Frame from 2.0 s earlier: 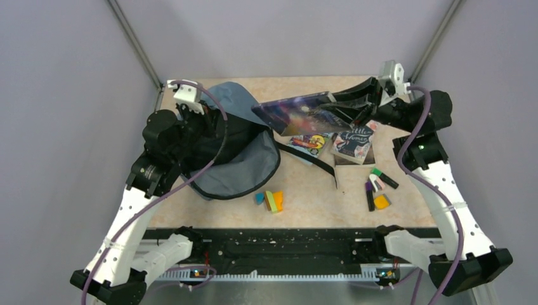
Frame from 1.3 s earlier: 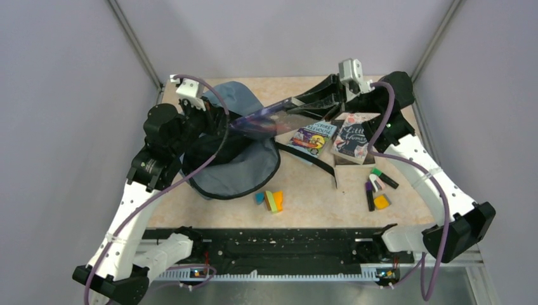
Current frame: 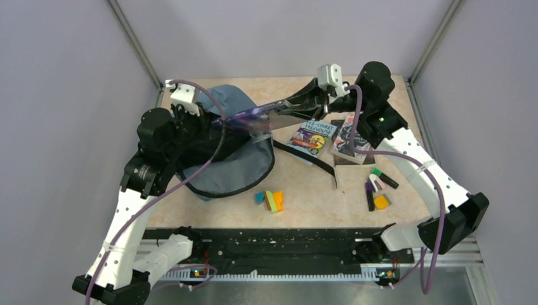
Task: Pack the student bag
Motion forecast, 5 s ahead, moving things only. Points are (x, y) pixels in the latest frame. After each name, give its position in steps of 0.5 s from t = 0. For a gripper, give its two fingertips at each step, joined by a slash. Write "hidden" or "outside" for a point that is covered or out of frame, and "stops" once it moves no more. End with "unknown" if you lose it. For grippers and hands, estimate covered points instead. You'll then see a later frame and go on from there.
blue-grey backpack: (226, 142) (226, 143) (229, 144) (230, 145) (230, 146) (229, 147) (227, 149) (247, 146) (254, 143) (250, 142) (240, 142)
dark purple book: (259, 119) (262, 125) (251, 136) (238, 149) (222, 154) (213, 157) (213, 156) (239, 147) (248, 145) (242, 148) (228, 151)
robot's left gripper: (215, 112)/(215, 112) (213, 111)/(213, 111) (223, 112)/(223, 112) (230, 113)/(230, 113) (229, 115)/(229, 115) (227, 114)/(227, 114) (227, 114)/(227, 114) (238, 118)/(238, 118) (241, 115)/(241, 115) (230, 100)/(230, 100) (224, 89)/(224, 89)
robot's right gripper: (277, 110)/(277, 105) (277, 112)/(277, 107) (264, 124)/(264, 119) (237, 137)/(236, 133) (222, 160)/(221, 156) (220, 165)/(218, 148) (227, 165)/(226, 143) (264, 161)/(268, 142) (271, 159)/(274, 139) (249, 160)/(248, 139) (239, 171)/(234, 151)

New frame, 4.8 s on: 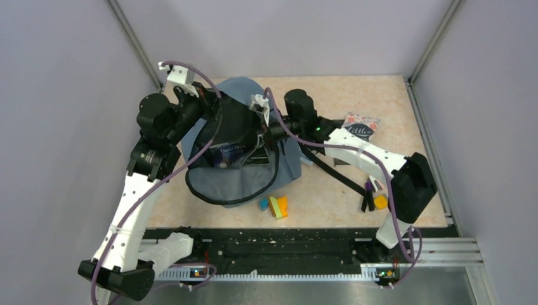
blue-grey backpack: (240, 142) (239, 142) (229, 142) (225, 142) (222, 143) (222, 143) (222, 143) (223, 143) (225, 144) (229, 146) (230, 147)
dark purple book: (228, 152) (228, 151) (215, 147) (212, 151) (210, 154) (210, 154) (210, 154) (211, 154) (215, 153) (220, 153) (225, 156)
Little Women book: (355, 138) (355, 138) (355, 138) (355, 138) (355, 138) (355, 138) (354, 138) (355, 132) (356, 117) (316, 107) (274, 117)
robot's left gripper: (225, 91)/(225, 91) (217, 88)/(217, 88) (191, 87)/(191, 87) (180, 97)/(180, 97) (187, 96)/(187, 96) (187, 96)/(187, 96) (187, 96)/(187, 96) (188, 96)/(188, 96) (200, 97)/(200, 97) (213, 101)/(213, 101) (216, 101)/(216, 101)
robot's right gripper: (241, 164)/(238, 146) (248, 183)/(241, 159) (280, 123)/(296, 101) (356, 126)/(375, 135) (371, 130)/(386, 143) (369, 120)/(377, 131) (367, 121)/(371, 127) (370, 118)/(371, 120) (370, 91)/(373, 92) (324, 80)/(327, 75) (278, 97)/(278, 90)

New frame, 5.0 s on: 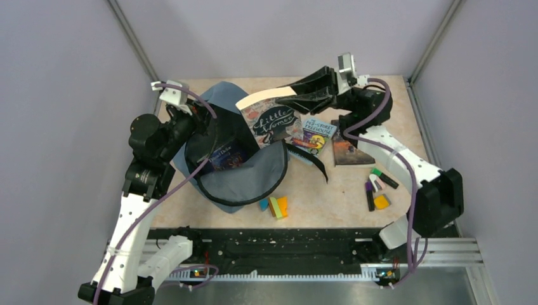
Little Women book: (271, 118) (260, 125) (251, 135) (243, 144) (235, 154) (236, 159) (238, 164) stops
robot's right gripper: (276, 97)/(276, 90) (261, 107)/(260, 101) (248, 120)/(247, 113) (232, 136)/(230, 130) (230, 148)/(228, 139) (236, 158)/(234, 141) (255, 130)/(264, 107) (310, 115)/(330, 114) (320, 126)/(335, 136) (318, 133)/(333, 144) (318, 130)/(332, 142)

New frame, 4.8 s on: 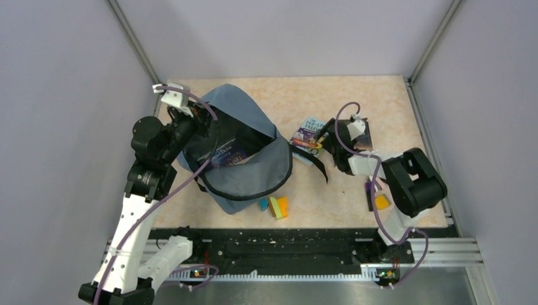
Little Women book: (239, 165) (239, 165) (239, 165) (239, 165) (238, 167) (234, 170) (230, 172) stops
light blue Treehouse book: (308, 140) (307, 140) (306, 141) (302, 142) (297, 146) (298, 155) (301, 161) (303, 166) (309, 141) (318, 105) (321, 100)
robot's right gripper: (319, 131)/(333, 143) (318, 127)/(332, 138) (326, 127)/(329, 130) (317, 123)/(317, 123) (304, 126)/(305, 126) (295, 133)/(297, 133) (291, 142)/(294, 141) (287, 145)/(288, 145) (304, 123)/(304, 123) (330, 73)/(330, 73) (331, 65)/(334, 64)

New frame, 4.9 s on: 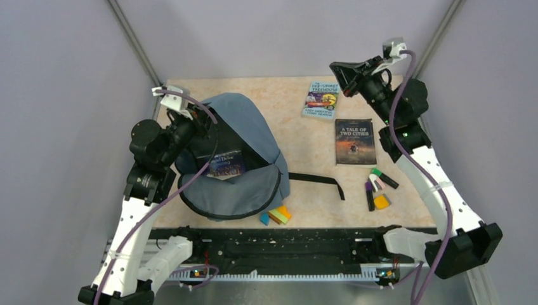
light blue Treehouse book: (321, 100) (321, 100) (320, 100) (317, 98) (313, 95) (312, 94) (311, 94) (311, 94) (310, 94) (310, 102) (309, 113)
robot's right gripper: (332, 63)/(333, 63) (326, 97)/(344, 100) (325, 107)/(339, 112) (319, 104)/(331, 109) (318, 95)/(327, 101) (317, 96)/(323, 103) (321, 99)/(328, 107) (319, 95)/(329, 102) (314, 100)/(323, 102) (317, 110)/(322, 110) (317, 127)/(328, 127)

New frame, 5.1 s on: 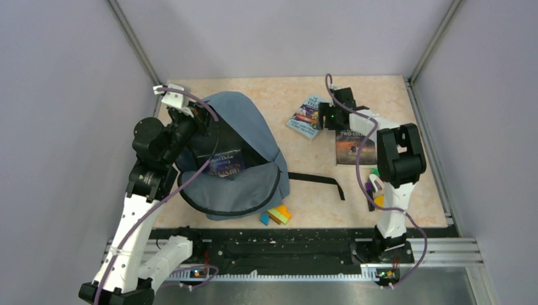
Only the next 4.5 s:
light blue Treehouse book: (309, 116) (311, 116) (311, 116) (308, 117) (304, 119) (301, 120) (307, 110) (327, 84) (301, 73) (269, 113)
robot's right gripper: (318, 127)/(333, 127) (326, 105)/(341, 106) (322, 106)/(335, 108) (320, 106)/(331, 108) (317, 105)/(327, 108) (320, 109)/(325, 111) (323, 110)/(324, 111) (330, 71)/(331, 71) (327, 52)/(327, 52) (290, 76)/(290, 75)

